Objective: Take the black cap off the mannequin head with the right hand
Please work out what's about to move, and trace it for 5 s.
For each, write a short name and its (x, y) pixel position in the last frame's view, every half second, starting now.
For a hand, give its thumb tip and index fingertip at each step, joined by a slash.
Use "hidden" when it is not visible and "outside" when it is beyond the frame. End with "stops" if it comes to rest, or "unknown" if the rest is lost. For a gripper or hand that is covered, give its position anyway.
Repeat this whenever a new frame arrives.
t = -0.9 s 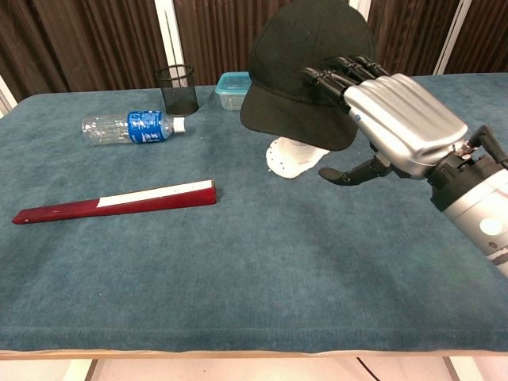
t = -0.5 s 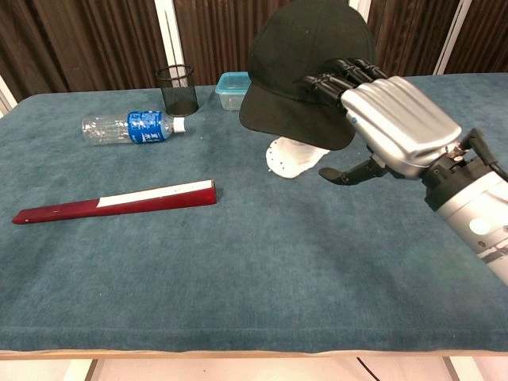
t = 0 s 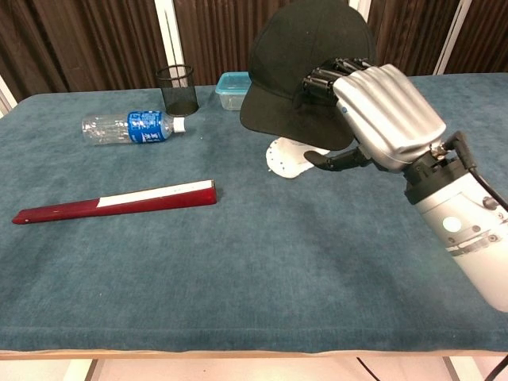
black baseball cap: (308, 74) (314, 64) (316, 56) (315, 47) (316, 34) (323, 20) (362, 9) (435, 21) (468, 72) (462, 127) (459, 160)
right robot hand: (305, 155)/(296, 104) (312, 127)/(306, 106) (319, 107)/(314, 91) (322, 85)/(317, 74) (316, 38)/(310, 22) outside outside outside outside (479, 112)/(468, 90) (497, 211)/(467, 136)

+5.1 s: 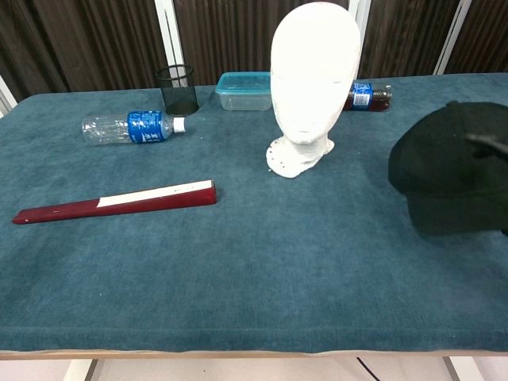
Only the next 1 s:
black baseball cap: (459, 166) (483, 220) (483, 220)
robot's right hand: (498, 183) outside outside

